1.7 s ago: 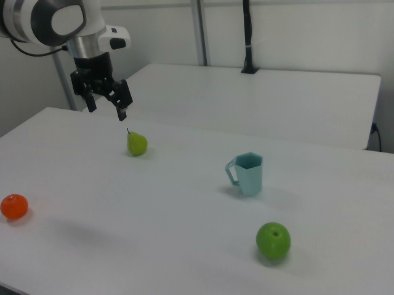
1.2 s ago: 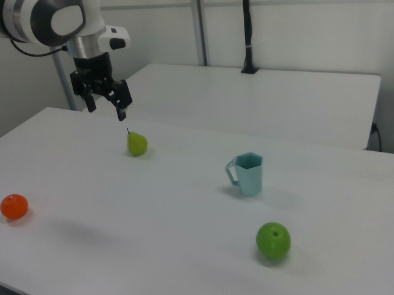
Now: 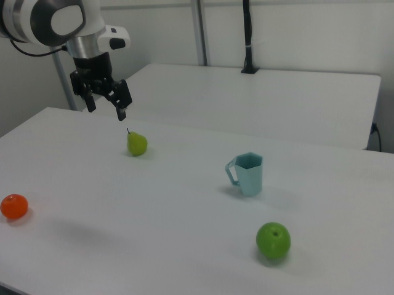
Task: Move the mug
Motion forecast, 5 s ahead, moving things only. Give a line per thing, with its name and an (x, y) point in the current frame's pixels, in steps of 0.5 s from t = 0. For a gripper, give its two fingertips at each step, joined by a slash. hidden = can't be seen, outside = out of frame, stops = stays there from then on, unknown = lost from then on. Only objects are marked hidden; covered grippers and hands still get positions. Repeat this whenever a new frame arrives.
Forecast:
gripper: (122, 119)/(95, 111) (122, 119)/(95, 111) (122, 118)/(100, 107) (139, 118)/(127, 103) (167, 122)/(162, 103) (195, 137)/(191, 117) (210, 150)/(207, 134) (221, 168)/(218, 152) (229, 177)/(226, 161) (231, 186)/(228, 171) (236, 186)/(232, 171)

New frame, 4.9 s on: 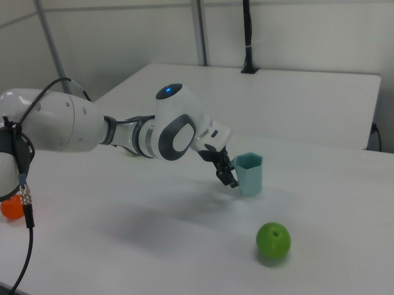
light blue hexagonal mug: (247, 174) (249, 173) (252, 173) (248, 154) (227, 154) (193, 168) (158, 183) (143, 194) (147, 201) (151, 208) (151, 209)
gripper: (235, 187)/(231, 172) (237, 183)/(235, 175) (237, 181)/(236, 175) (238, 172)/(236, 167) (211, 136)/(209, 132) (141, 128)/(136, 126) (117, 170)/(109, 169) (140, 206)/(132, 206) (148, 215)/(141, 215) (151, 230)/(129, 227) (139, 190)/(108, 186)

